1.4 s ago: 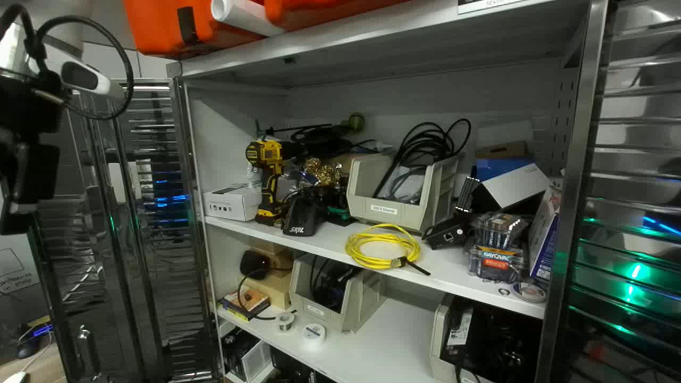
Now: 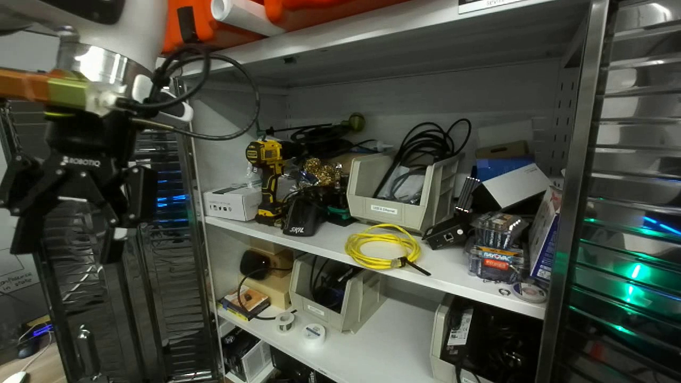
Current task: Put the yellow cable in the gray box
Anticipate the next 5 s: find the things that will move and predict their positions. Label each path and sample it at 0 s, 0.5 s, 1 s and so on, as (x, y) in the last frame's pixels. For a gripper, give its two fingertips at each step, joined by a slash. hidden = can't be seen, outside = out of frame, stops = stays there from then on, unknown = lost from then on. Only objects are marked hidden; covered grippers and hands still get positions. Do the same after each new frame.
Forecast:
yellow coiled cable: (384, 248) (384, 248) (384, 248) (384, 248) (384, 248) (384, 248) (384, 248) (384, 248) (384, 248) (381, 252) (374, 264)
gripper: (110, 260)/(31, 251) (226, 245)/(149, 258) (248, 233)/(178, 247) (249, 247)/(178, 261) (294, 294)/(233, 307) (334, 266)/(287, 287) (353, 239)/(313, 263) (371, 237)/(334, 259) (378, 250)/(347, 267) (364, 261)/(353, 267) (357, 280)/(352, 283)

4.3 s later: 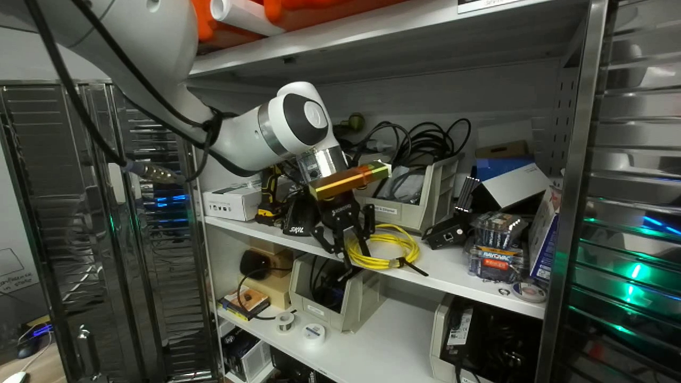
yellow coiled cable: (383, 248) (376, 260) (369, 263) (370, 231) (384, 193) (388, 177) (391, 161) (395, 165) (400, 183) (390, 193) (380, 197)
gripper: (368, 258)/(350, 267) (361, 273)/(356, 276) (338, 286)/(333, 289) (345, 247)/(340, 251) (366, 203)/(363, 206) (373, 183)/(370, 186) (376, 169)/(374, 172) (380, 167)/(377, 170) (402, 167)/(386, 184) (387, 176)/(359, 194) (366, 176)/(334, 193)

